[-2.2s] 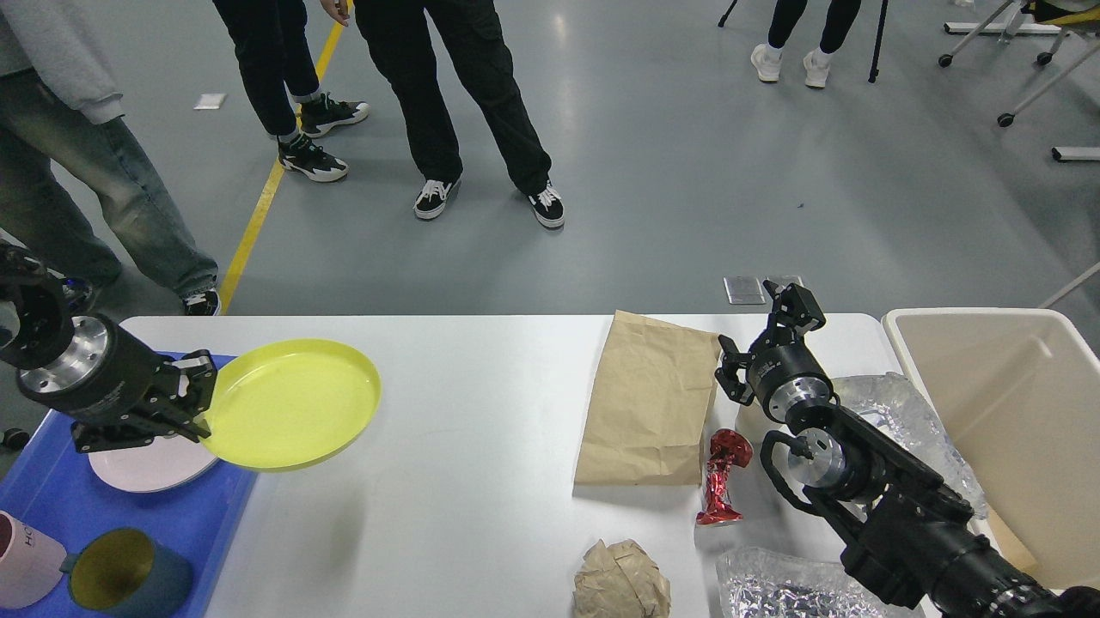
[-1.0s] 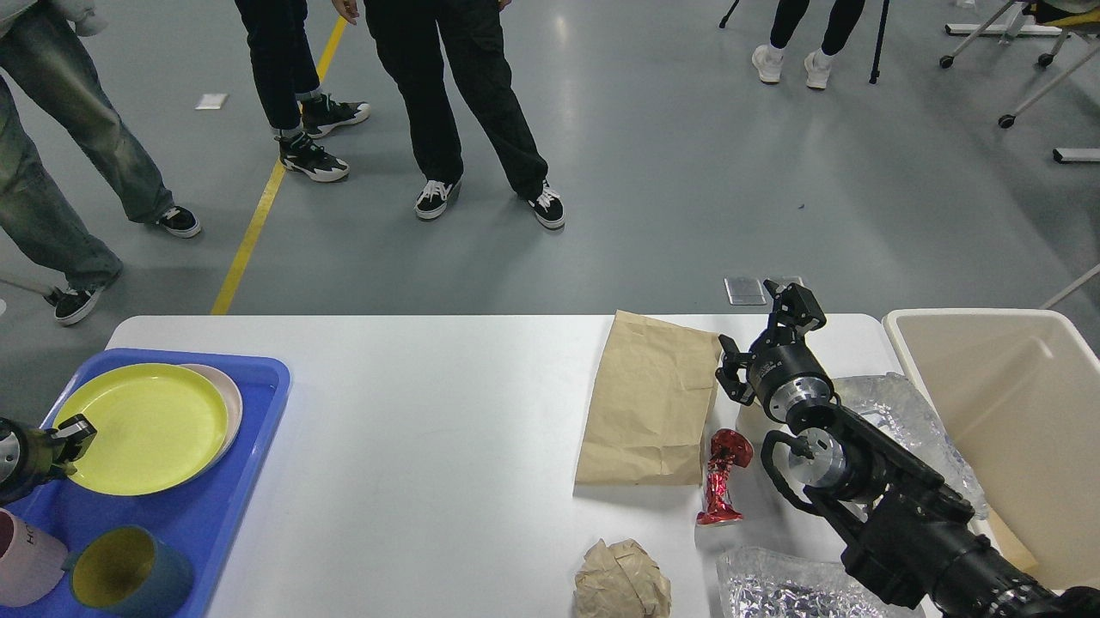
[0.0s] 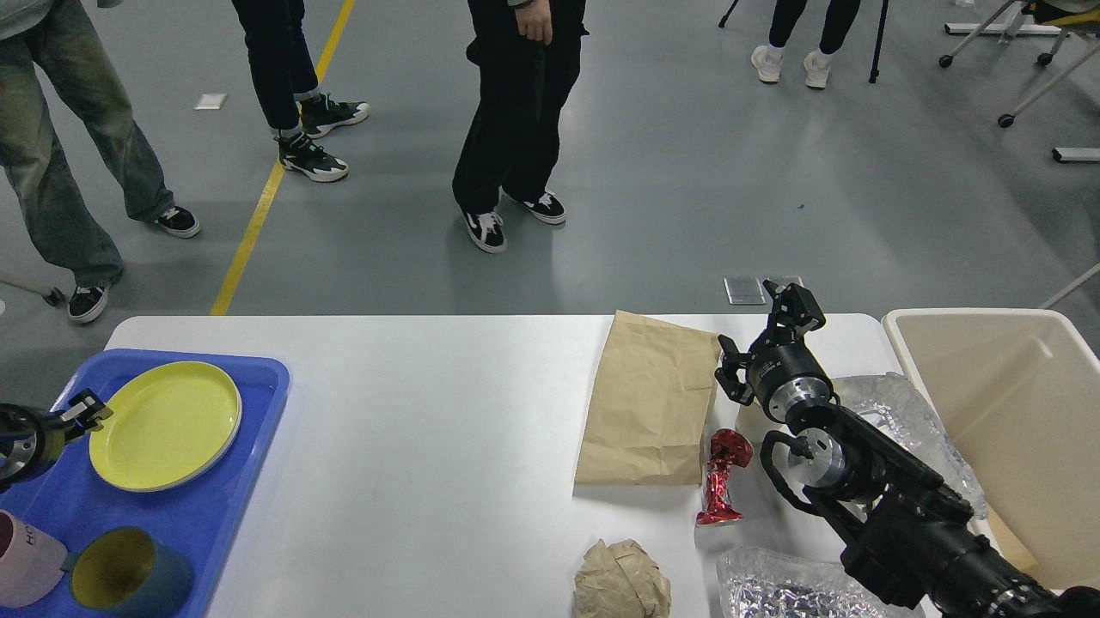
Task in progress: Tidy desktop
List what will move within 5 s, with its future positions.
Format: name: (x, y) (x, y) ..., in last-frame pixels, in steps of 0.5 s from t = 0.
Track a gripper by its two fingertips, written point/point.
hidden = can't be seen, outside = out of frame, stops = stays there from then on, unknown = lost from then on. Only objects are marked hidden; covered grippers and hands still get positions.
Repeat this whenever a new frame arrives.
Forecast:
robot's left gripper: (87, 423)/(20, 471) (143, 439)/(82, 490) (256, 412)/(208, 467) (403, 326)/(376, 393) (364, 154)/(385, 230) (197, 137)/(260, 191) (138, 194)/(206, 236) (124, 216)/(194, 255) (183, 228)/(249, 265) (221, 235)/(286, 271) (217, 236)/(282, 273)

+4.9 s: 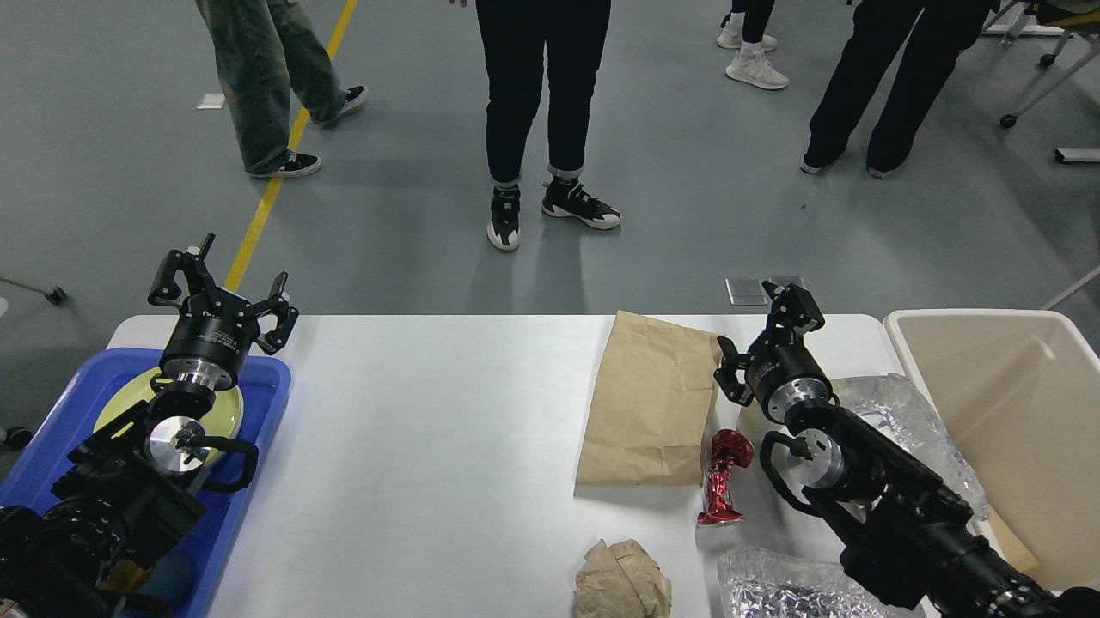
robot's right gripper: (762, 271)/(722, 322) (763, 271)/(722, 322) (763, 271)/(722, 322) (763, 271)/(722, 322) (763, 271)/(722, 322) (762, 272)/(722, 322) (820, 230)/(763, 274) (1066, 151)/(1005, 215) (1050, 179)/(1052, 247) (1022, 165)/(1068, 219) (941, 261)/(997, 306)

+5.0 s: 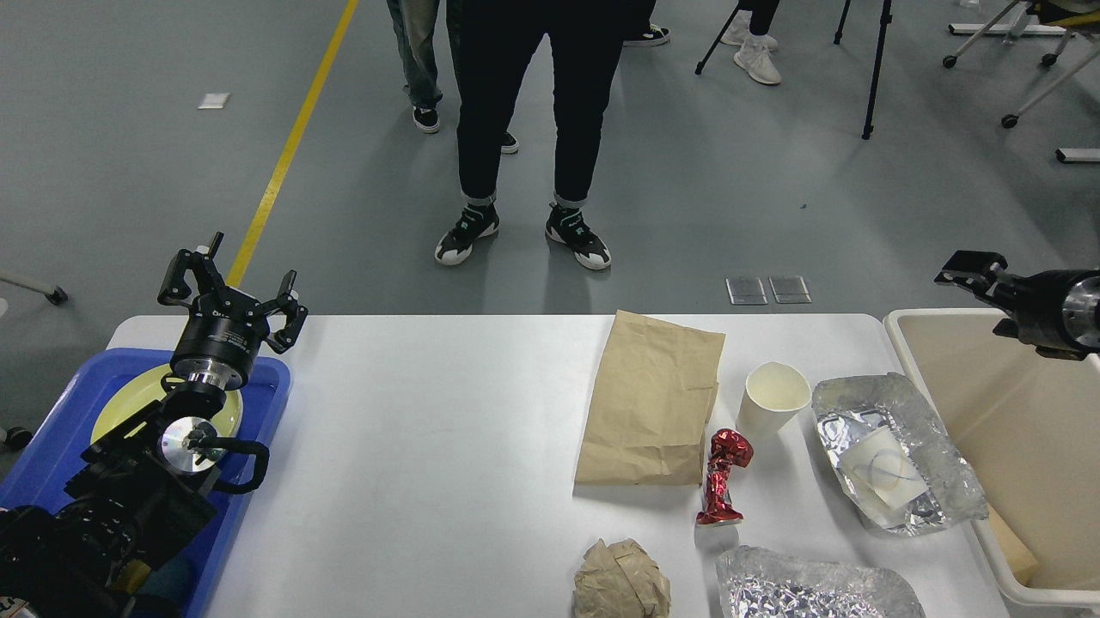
robot's right gripper: (942, 259)/(999, 303) (951, 217)/(1011, 260) (951, 212)/(1010, 256) (942, 201)/(995, 248) (857, 237)/(914, 273) (752, 225)/(810, 257) (681, 306)/(743, 336) (681, 398)/(751, 417) (690, 373)/(765, 387) (706, 345)/(779, 368) (712, 351)/(784, 375)

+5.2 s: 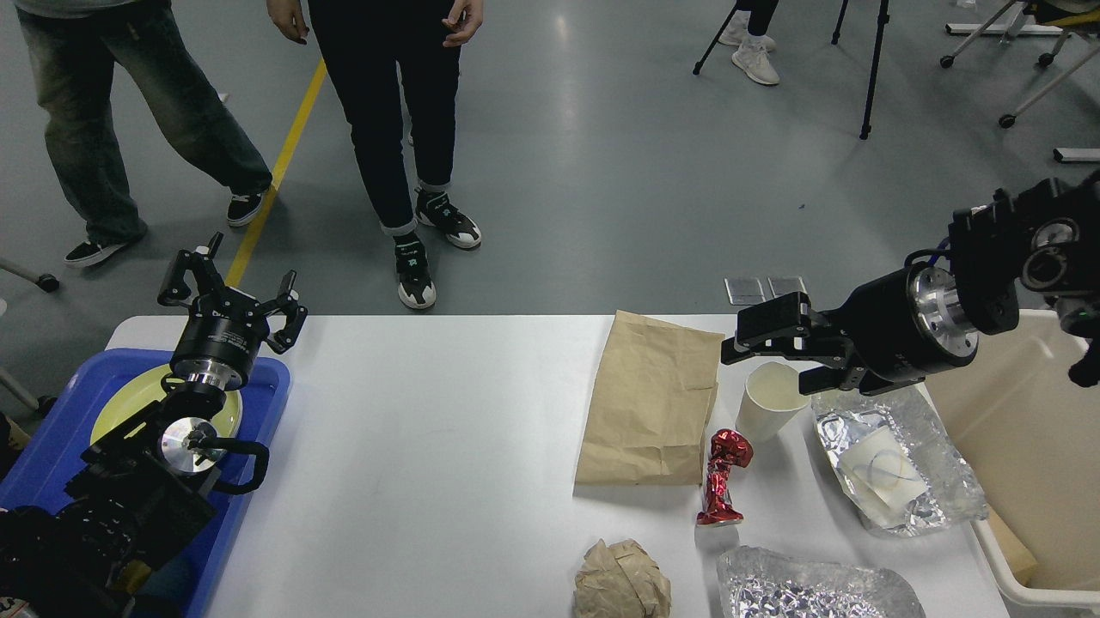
flat brown paper bag: (650, 402) (650, 402) (650, 402) (650, 402) (650, 402) (648, 401) (641, 398) (626, 385) (594, 341) (711, 293) (873, 258)
robot's right gripper: (712, 359)/(784, 381) (715, 432)/(787, 452) (726, 456)/(793, 480) (688, 422)/(746, 454) (662, 395)/(717, 427) (657, 405)/(700, 427) (660, 424)/(660, 424) (649, 415)/(649, 415) (630, 354)/(630, 354) (696, 337)/(696, 337) (962, 218)/(962, 218)

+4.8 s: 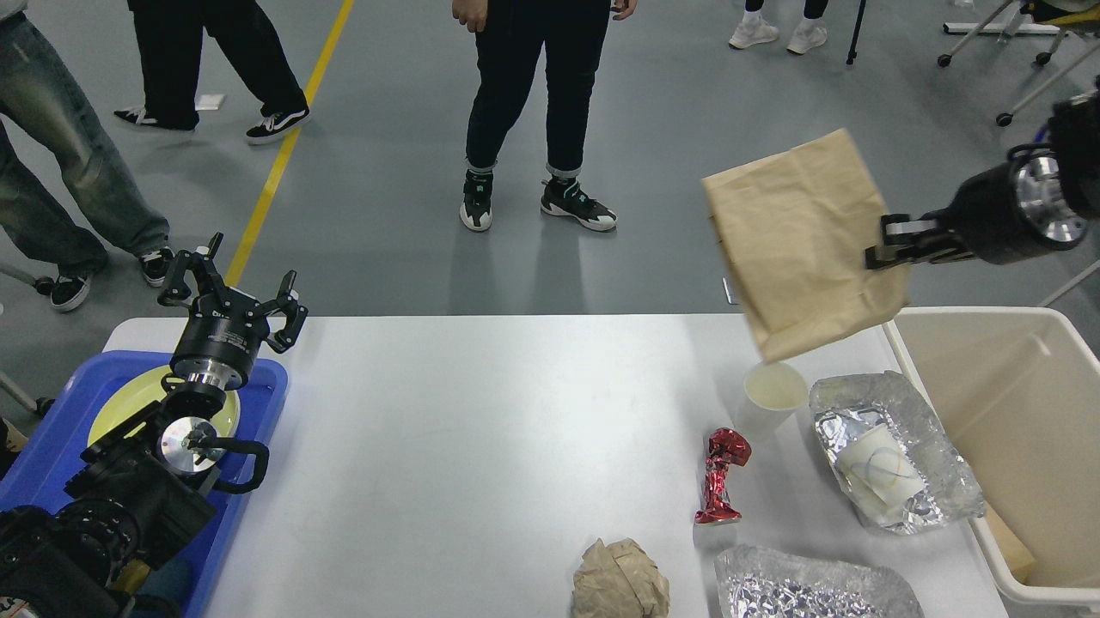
flat brown paper bag: (804, 244) (997, 284) (1080, 365) (976, 491) stops
robot's right gripper: (843, 258)/(843, 258) (1084, 255)/(1084, 255) (1092, 374)/outside (1070, 354)/outside (954, 137)/(1017, 172) (616, 266)/(683, 279) (609, 432)/(679, 428) (712, 409)/(777, 422) (781, 442)/(844, 464) (808, 467)/(839, 473) (834, 472)/(834, 472)

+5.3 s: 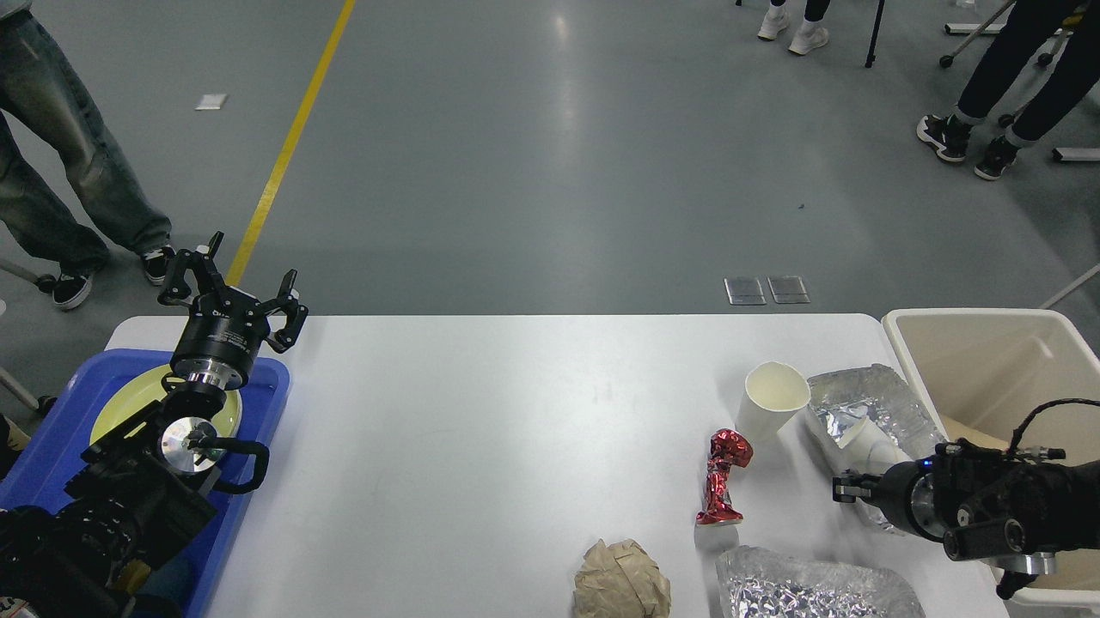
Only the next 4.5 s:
foil tray with white paper: (883, 446) (885, 378) (885, 285) (836, 273) (913, 294) (1049, 351) (1024, 439) (978, 488) stops
robot's right gripper: (839, 472)/(839, 472) (889, 395)/(889, 395) (819, 277)/(819, 277) (750, 310)/(750, 310) (864, 299)/(864, 299) (991, 369)/(1071, 375) (976, 390)/(1054, 400) (938, 256)/(1013, 264) (803, 122)/(872, 131) (677, 290)/(748, 296)

